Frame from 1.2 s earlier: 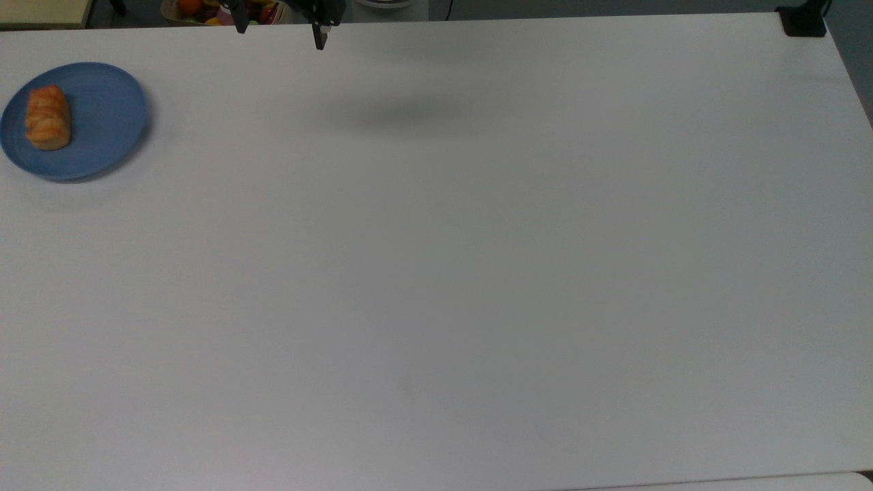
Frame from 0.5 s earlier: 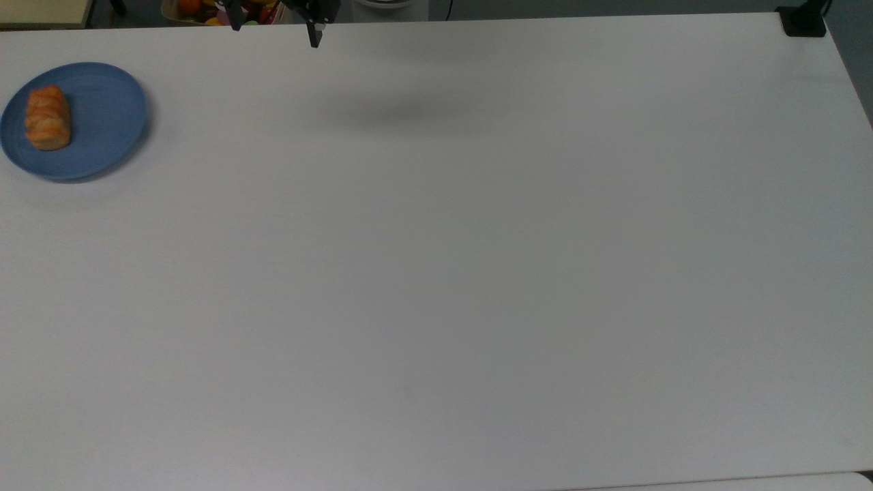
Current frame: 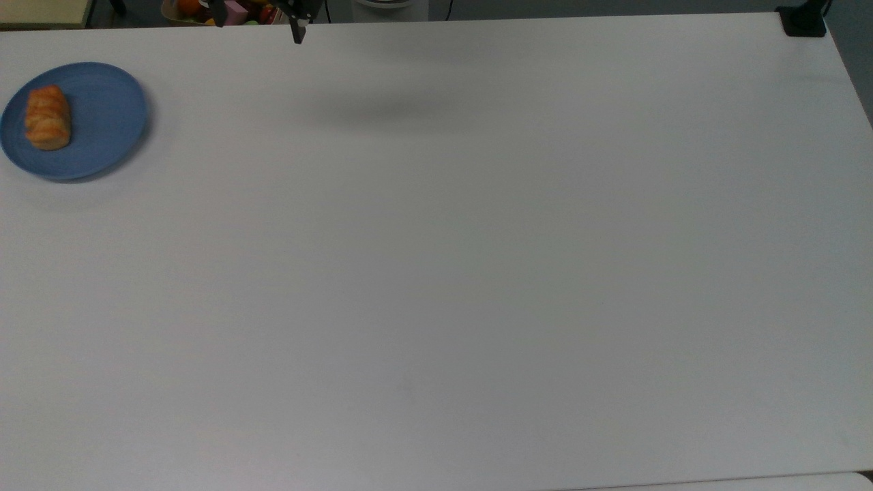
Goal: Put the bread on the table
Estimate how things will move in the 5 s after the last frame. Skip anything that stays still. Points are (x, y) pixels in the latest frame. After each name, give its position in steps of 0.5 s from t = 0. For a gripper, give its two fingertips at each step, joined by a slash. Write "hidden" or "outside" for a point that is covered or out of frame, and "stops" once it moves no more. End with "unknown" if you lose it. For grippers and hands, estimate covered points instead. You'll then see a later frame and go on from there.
golden bread roll: (48, 119) (48, 119) (48, 119) (48, 119) (48, 119) (48, 119) (48, 119) (48, 119) (46, 117) (50, 92) (65, 61)
gripper: (225, 28)/(296, 44) (147, 10)/(218, 24) (74, 9)/(144, 24) (62, 52)/(128, 67) (62, 97)/(124, 112) (45, 107)/(106, 113) (22, 107)/(82, 110) (23, 122)/(76, 125) (42, 127)/(52, 127) (15, 114)/(23, 115) (58, 75)/(66, 75)

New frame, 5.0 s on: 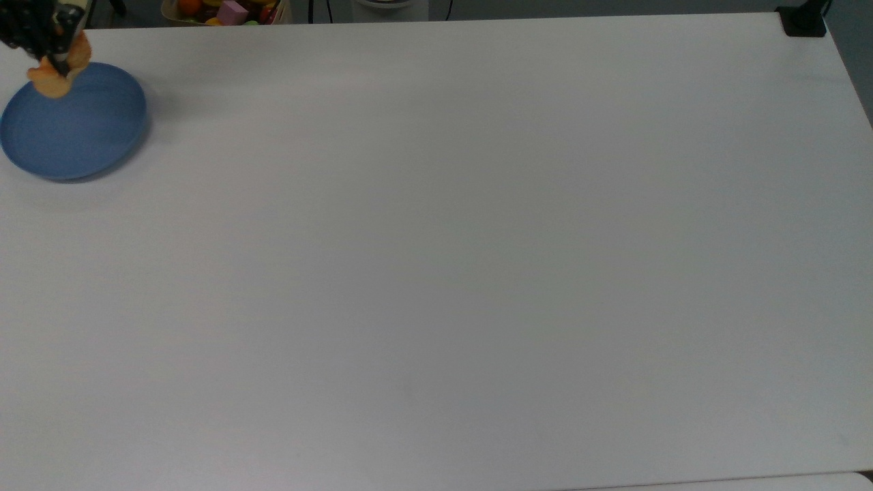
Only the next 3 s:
golden bread roll: (60, 61) (226, 58) (365, 88) (412, 123) (409, 135) stops
gripper: (54, 76)/(62, 77) (217, 67)/(226, 67) (380, 90)/(387, 90) (407, 138)/(416, 138) (389, 137)/(425, 142) (373, 125)/(428, 134) (303, 71)/(369, 85)

